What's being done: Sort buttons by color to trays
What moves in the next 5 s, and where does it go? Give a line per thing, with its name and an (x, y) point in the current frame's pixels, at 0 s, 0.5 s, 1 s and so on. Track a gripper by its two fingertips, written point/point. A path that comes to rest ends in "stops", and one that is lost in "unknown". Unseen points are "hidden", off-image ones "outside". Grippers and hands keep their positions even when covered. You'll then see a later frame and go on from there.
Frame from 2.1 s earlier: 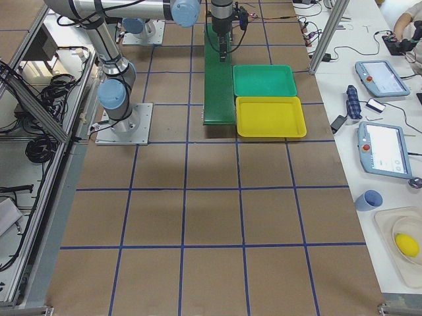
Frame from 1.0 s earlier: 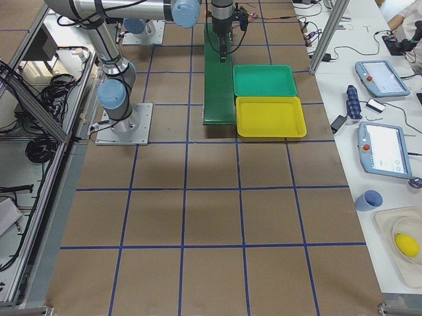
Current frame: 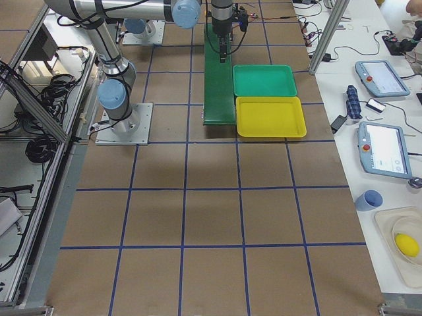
robot's left gripper: outside outside outside outside outside outside outside/(229, 4) outside/(228, 5) outside/(228, 5) outside/(227, 6) (227, 1)/(226, 8)
robot's right gripper: (221, 49)/(223, 62) (222, 50)/(223, 63) (222, 50)/(224, 64) (222, 50)/(224, 64) (222, 50)/(223, 64) (222, 50)/(224, 64) (223, 50)/(225, 63) (224, 51)/(226, 64) (224, 51)/(226, 64) (224, 51)/(226, 64) (210, 56)/(211, 69)

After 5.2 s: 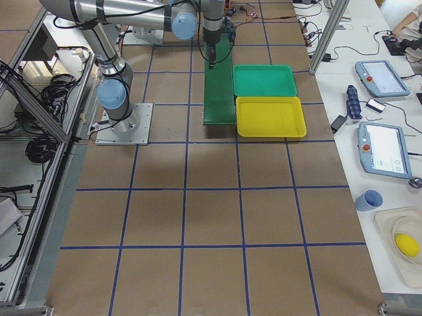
robot's left gripper: (227, 1)/(225, 7) outside/(230, 2) (231, 3)/(231, 9) (223, 15)/(222, 22) (220, 19)/(220, 25) (219, 21)/(218, 27) (219, 16)/(219, 23) outside/(223, 1) outside outside/(216, 0) outside/(215, 3)
robot's right gripper: (211, 56)/(212, 69) (213, 56)/(214, 68) (214, 54)/(216, 66) (216, 52)/(217, 65) (220, 52)/(221, 64) (224, 50)/(226, 63) stops

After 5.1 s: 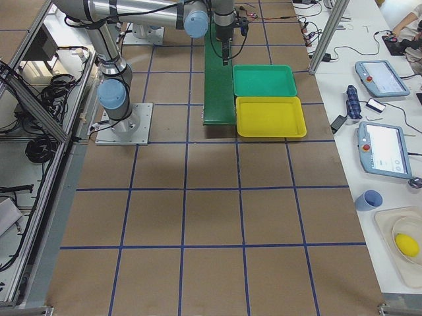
plain orange cylinder: hidden hidden (219, 38) (219, 38) (218, 40) (218, 42) (218, 44) (218, 46) (218, 48) (218, 51) (218, 53)
robot's left gripper: outside/(215, 3) outside/(214, 4) outside/(214, 6) (215, 1)/(213, 7) (214, 1)/(212, 7) outside/(215, 1) outside (223, 8)/(224, 14) (219, 16)/(219, 23) (217, 20)/(217, 26) (219, 15)/(219, 22)

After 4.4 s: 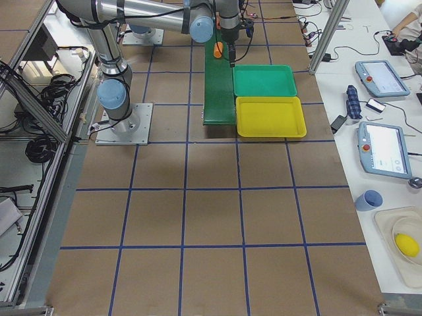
plain orange cylinder: (218, 50) (218, 52) (218, 55) (218, 57) (218, 59) (218, 61) (219, 63) (219, 66) (219, 68) (219, 70) (219, 73)
orange cylinder with white print: (218, 22) (218, 26) (218, 28) (218, 30) (218, 32) (218, 34) (218, 36) (218, 38) (218, 40) (218, 42) (218, 44)
robot's left gripper: (218, 19)/(218, 26) (218, 18)/(218, 24) (226, 2)/(227, 9) outside/(233, 2) (231, 1)/(234, 7) (228, 7)/(232, 13) (228, 10)/(231, 15) (230, 7)/(231, 9) (229, 4)/(230, 7) (223, 16)/(222, 19) (219, 21)/(219, 23)

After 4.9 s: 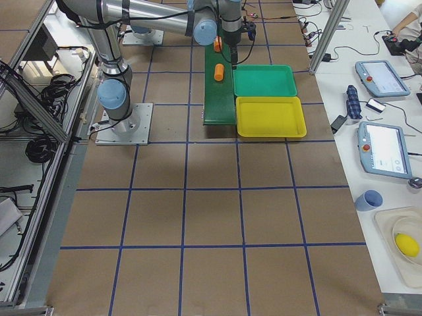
plain orange cylinder: (219, 72) (219, 75) (219, 77) (219, 79) (219, 81) (220, 83) (220, 85) (220, 88) (220, 90) (220, 93) (220, 95)
orange cylinder with white print: (218, 44) (218, 46) (218, 48) (218, 50) (218, 51) (218, 53) (218, 55) (218, 57) (218, 59) (218, 61) (218, 63)
robot's left gripper: (219, 20)/(219, 23) (219, 19)/(219, 24) (224, 4)/(224, 11) outside/(219, 4) (215, 7)/(214, 13) (213, 9)/(212, 15) (212, 12)/(211, 15) (216, 6)/(216, 8) (222, 8)/(222, 10) (218, 18)/(218, 20) (218, 20)/(218, 22)
robot's right gripper: (232, 56)/(234, 69) (232, 56)/(234, 69) (232, 56)/(234, 69) (233, 56)/(235, 69) (235, 56)/(237, 69) (236, 55)/(238, 68) (240, 52)/(243, 64) stops

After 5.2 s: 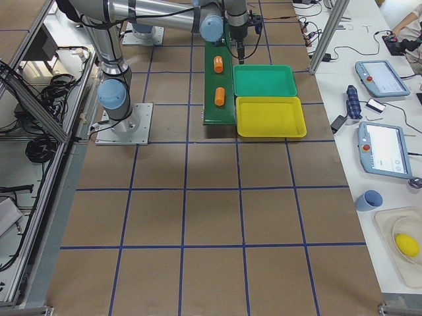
plain orange cylinder: (220, 96) (220, 99) (220, 101) (220, 103) (220, 106) (220, 109) (220, 112) (221, 115) (220, 123) (217, 140) (215, 148)
orange cylinder with white print: (218, 65) (218, 67) (218, 68) (218, 70) (219, 72) (219, 75) (219, 78) (219, 80) (219, 82) (219, 85) (219, 87)
green push button: (219, 42) (219, 44) (219, 45) (219, 47) (219, 49) (219, 51) (219, 54) (219, 56) (219, 58) (220, 58) (222, 56)
robot's left gripper: (218, 20)/(219, 22) (220, 16)/(220, 20) (225, 2)/(226, 8) outside/(225, 5) (218, 7)/(220, 13) (217, 12)/(219, 18) (216, 14)/(219, 20) (217, 16)/(218, 20) (219, 11)/(220, 14) (222, 4)/(223, 7) (224, 15)/(224, 18)
robot's right gripper: (240, 50)/(242, 63) (240, 50)/(242, 63) (240, 50)/(241, 63) (236, 48)/(237, 60) (233, 45)/(235, 56) (226, 44)/(227, 55) (225, 44)/(227, 55) (221, 50)/(223, 60) (217, 58)/(218, 66) (218, 59)/(218, 64) (222, 57)/(222, 62)

